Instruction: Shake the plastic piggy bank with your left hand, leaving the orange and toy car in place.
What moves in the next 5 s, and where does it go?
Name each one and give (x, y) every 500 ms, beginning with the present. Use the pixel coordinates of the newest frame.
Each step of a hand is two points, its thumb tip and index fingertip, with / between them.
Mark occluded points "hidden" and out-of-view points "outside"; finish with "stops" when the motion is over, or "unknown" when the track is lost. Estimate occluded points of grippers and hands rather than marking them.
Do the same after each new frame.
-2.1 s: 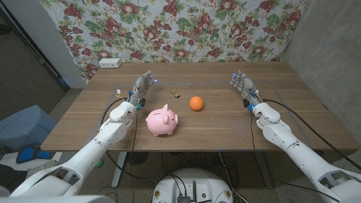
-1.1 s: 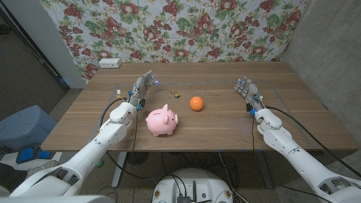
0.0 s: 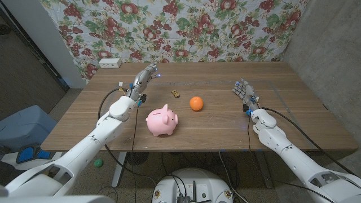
left robot hand: (156, 64)/(157, 68) (157, 65)/(157, 64) (157, 68)/(159, 63) (158, 70)/(159, 64) (159, 73)/(160, 66) (160, 77)/(161, 68) (163, 81)/(164, 72) (165, 85)/(167, 75) (167, 90)/(170, 78) (168, 95)/(171, 80) (169, 100)/(171, 82)

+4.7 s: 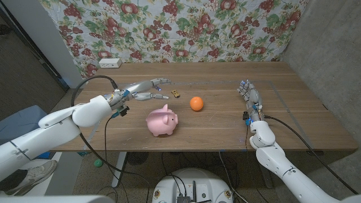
left robot hand: (169, 98)/(171, 81) (169, 101)/(171, 83) (170, 105)/(174, 85) (168, 110)/(172, 89) (167, 115)/(171, 93) (164, 119)/(168, 96) (162, 122)/(165, 99) (162, 126)/(164, 103) (162, 128)/(164, 106) stops
right robot hand: (247, 80)/(242, 82) (246, 79)/(241, 81) (248, 79)/(242, 81) (248, 79)/(242, 81) (249, 79)/(243, 81) (249, 79)/(243, 81) (250, 78)/(243, 81) (251, 78)/(245, 80) (253, 77)/(247, 79) stops

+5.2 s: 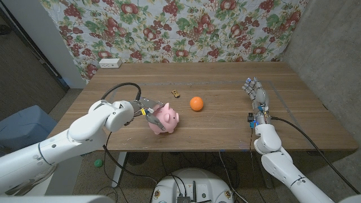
pink plastic piggy bank: (163, 120) (164, 120) (165, 120) (165, 119) (165, 118) (166, 117) (168, 113) (169, 107) (171, 102) (172, 96) (174, 91)
left robot hand: (164, 130)/(165, 105) (166, 129)/(166, 105) (165, 132)/(166, 105) (164, 132)/(167, 103) (164, 132)/(166, 103) (165, 130)/(167, 102) (168, 127)/(168, 99) (171, 121)/(167, 94) (174, 115)/(165, 88) (176, 109)/(164, 84) (178, 103)/(163, 80)
right robot hand: (255, 78)/(249, 79) (257, 78)/(250, 78) (259, 78)/(253, 79) (261, 79)/(255, 80) (263, 80)/(256, 81) (265, 81)/(257, 82) (265, 82)/(258, 83) (263, 81)/(256, 82) stops

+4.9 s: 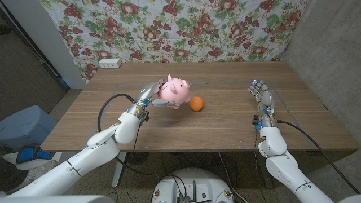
pink plastic piggy bank: (174, 92) (173, 87) (172, 82) (169, 78) (164, 74) (159, 71) (151, 70) (152, 70) (159, 72) (167, 75) (172, 81)
left robot hand: (178, 104)/(163, 81) (178, 98)/(160, 77) (178, 92)/(158, 74) (177, 88)/(155, 72) (173, 84)/(151, 72) (167, 80)/(145, 72) (158, 76)/(139, 74) (159, 76)/(140, 74) (166, 77)/(147, 73) (173, 80)/(154, 73) (178, 85)/(159, 77)

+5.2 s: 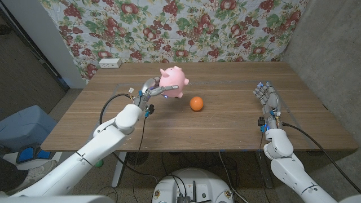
pink plastic piggy bank: (173, 82) (171, 80) (166, 76) (160, 72) (166, 73) (171, 74) (177, 80) (179, 82) (178, 78) (172, 68) (170, 63)
left robot hand: (178, 87)/(160, 78) (176, 85)/(158, 77) (171, 80)/(153, 75) (166, 76)/(147, 73) (171, 77)/(153, 72) (176, 79)/(159, 72) (182, 84)/(165, 76) (184, 86)/(168, 77) (183, 83)/(166, 74) (178, 73)/(160, 67) (176, 69)/(157, 64)

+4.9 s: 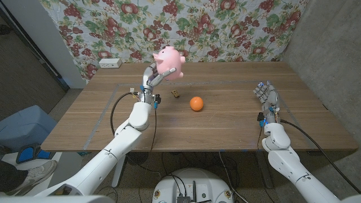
pink plastic piggy bank: (169, 63) (172, 64) (178, 68) (184, 74) (183, 74) (178, 68) (173, 64) (171, 62) (175, 66) (181, 72) (184, 74)
left robot hand: (175, 69)/(156, 64) (178, 70)/(159, 63) (183, 73)/(165, 65) (188, 78)/(172, 69) (187, 79)/(171, 70) (183, 74)/(166, 66) (178, 69)/(160, 63) (176, 68)/(158, 63) (180, 71)/(162, 65) (186, 76)/(169, 68) (188, 78)/(172, 70)

